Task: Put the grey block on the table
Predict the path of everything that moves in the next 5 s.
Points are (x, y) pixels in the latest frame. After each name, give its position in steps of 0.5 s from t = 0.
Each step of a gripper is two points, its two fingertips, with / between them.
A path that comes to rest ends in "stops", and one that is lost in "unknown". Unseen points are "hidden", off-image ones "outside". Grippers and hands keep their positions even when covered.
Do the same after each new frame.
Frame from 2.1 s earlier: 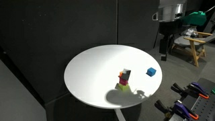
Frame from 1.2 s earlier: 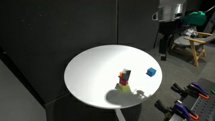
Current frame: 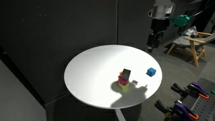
gripper: (156, 48)/(150, 52) (148, 53)/(142, 57) (139, 55)/(135, 60) (135, 55)/(134, 62) (131, 54)/(130, 61) (130, 57)/(127, 63) (130, 57)/(127, 63) (130, 58)/(127, 63) (128, 61)/(126, 68) (127, 62)/(124, 69) (127, 64)/(125, 71)

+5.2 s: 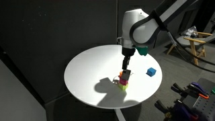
grey block: (126, 74) (126, 74) (126, 75) (126, 74) (125, 71) (125, 69) (127, 66) (134, 64) (136, 65) stops
gripper: (128, 65)/(125, 72) (129, 66)/(125, 73) (130, 67)/(126, 74) (131, 70)/(127, 76) (130, 72)/(127, 76) (127, 68)/(124, 72) (132, 65)/(128, 68) (139, 63)/(134, 65) (141, 65)/(136, 67) (143, 67)/(138, 69) (141, 66)/(136, 68)

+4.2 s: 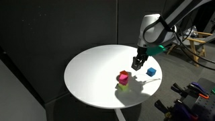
grey block: (136, 66) (136, 65) (135, 65) (135, 64) (134, 65) (135, 65) (136, 67) (136, 68) (136, 71) stops
gripper: (141, 66)/(136, 68) (143, 67)/(138, 69) (140, 65)/(135, 66) (139, 64)/(134, 66) (139, 65)/(134, 66) (139, 65)/(135, 66) (141, 66)/(136, 67) (141, 68)/(136, 69) (141, 68)/(135, 70) (142, 68)/(134, 70) (140, 66)/(132, 69)

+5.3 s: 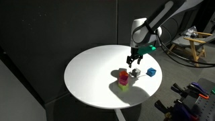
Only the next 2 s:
gripper: (138, 64)/(131, 67) (135, 61)/(127, 66) (135, 58)/(126, 63) (140, 58)/(130, 62) (142, 58)/(132, 63)

